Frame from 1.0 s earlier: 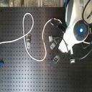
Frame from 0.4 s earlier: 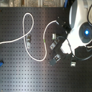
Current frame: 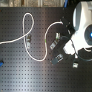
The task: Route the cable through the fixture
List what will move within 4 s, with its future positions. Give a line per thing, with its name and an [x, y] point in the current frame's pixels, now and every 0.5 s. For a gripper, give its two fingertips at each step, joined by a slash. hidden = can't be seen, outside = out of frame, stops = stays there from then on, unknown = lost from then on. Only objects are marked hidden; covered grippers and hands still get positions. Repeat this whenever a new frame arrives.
robot's right gripper: [72, 42]/[72, 41] [75, 38]/[76, 38] [75, 38]/[76, 37] [74, 38]/[74, 38] [74, 37]/[75, 37] [73, 38]/[74, 37] [72, 38]/[73, 37] [71, 37]/[72, 36] [71, 37]/[72, 36]

